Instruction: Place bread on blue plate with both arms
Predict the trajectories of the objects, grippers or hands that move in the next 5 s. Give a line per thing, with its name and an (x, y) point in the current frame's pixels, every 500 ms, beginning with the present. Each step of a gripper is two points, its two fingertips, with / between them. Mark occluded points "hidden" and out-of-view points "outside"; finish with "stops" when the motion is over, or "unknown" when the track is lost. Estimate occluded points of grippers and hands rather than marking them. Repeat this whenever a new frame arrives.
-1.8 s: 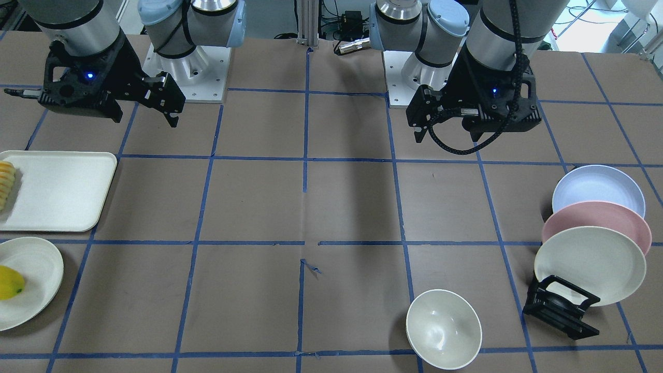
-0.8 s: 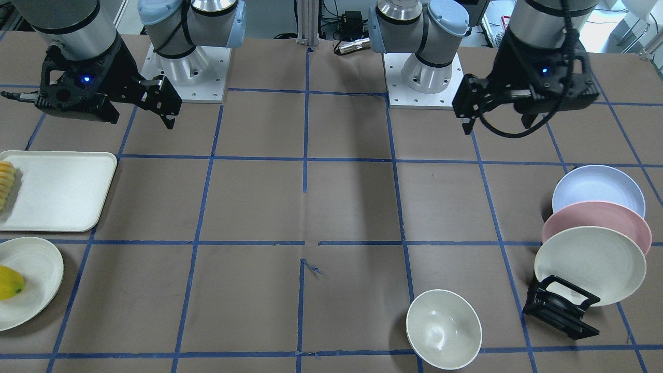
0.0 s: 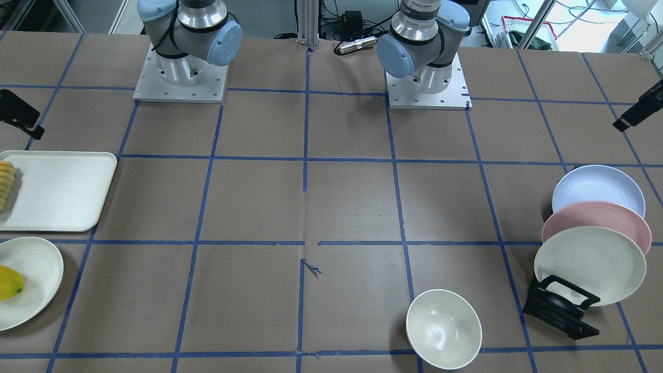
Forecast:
ridged yellow bread loaf: (2, 184) (2, 184) (2, 184) (2, 184) (2, 184) (1, 178) (0, 171) (22, 168) (60, 168) (100, 169) (142, 174)
blue plate: (599, 196) (599, 196) (599, 196) (599, 196) (599, 196) (599, 196) (599, 196) (602, 191) (609, 182) (608, 150) (556, 139)
robot's left gripper: (646, 105)/(617, 128) (643, 131)/(627, 153) (645, 161)/(630, 182) (640, 174)/(625, 195) (631, 179)/(621, 193) (626, 183)/(623, 188) (626, 184)/(624, 186) (628, 184)/(628, 184) (634, 169)/(634, 169) (649, 131)/(649, 131) (604, 105)/(604, 105)
robot's right gripper: (40, 137)/outside outside outside outside (9, 191)/outside (5, 189)/outside outside (7, 172)/(0, 172) (54, 167)/(49, 166) (101, 169)/(96, 168) (149, 173)/(144, 171)

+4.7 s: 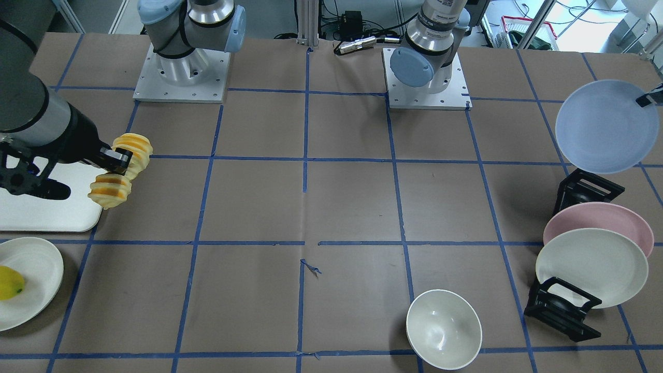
ridged yellow bread loaf: (120, 170) (162, 177) (205, 185) (235, 193) (262, 203) (289, 212) (297, 219) (296, 222) stops
blue plate: (606, 126) (508, 151) (409, 177) (364, 193) (335, 207) (306, 221) (297, 225) stops
robot's left gripper: (638, 105)/(638, 105) (554, 121)/(554, 121) (454, 167)/(454, 167) (373, 189)/(373, 189) (342, 204)/(342, 204) (338, 211)/(333, 211) (367, 210)/(338, 211) (418, 191)/(379, 190) (457, 145)/(408, 142) (464, 128)/(413, 124) (468, 143)/(416, 139)
robot's right gripper: (124, 171)/(119, 169) (171, 174)/(166, 173) (203, 181)/(199, 179) (240, 193)/(235, 192) (271, 201)/(267, 200) (294, 208)/(290, 207) (299, 215)/(296, 214) (304, 220)/(296, 218) (316, 221)/(279, 213) (270, 201)/(227, 194) (204, 172)/(158, 161)

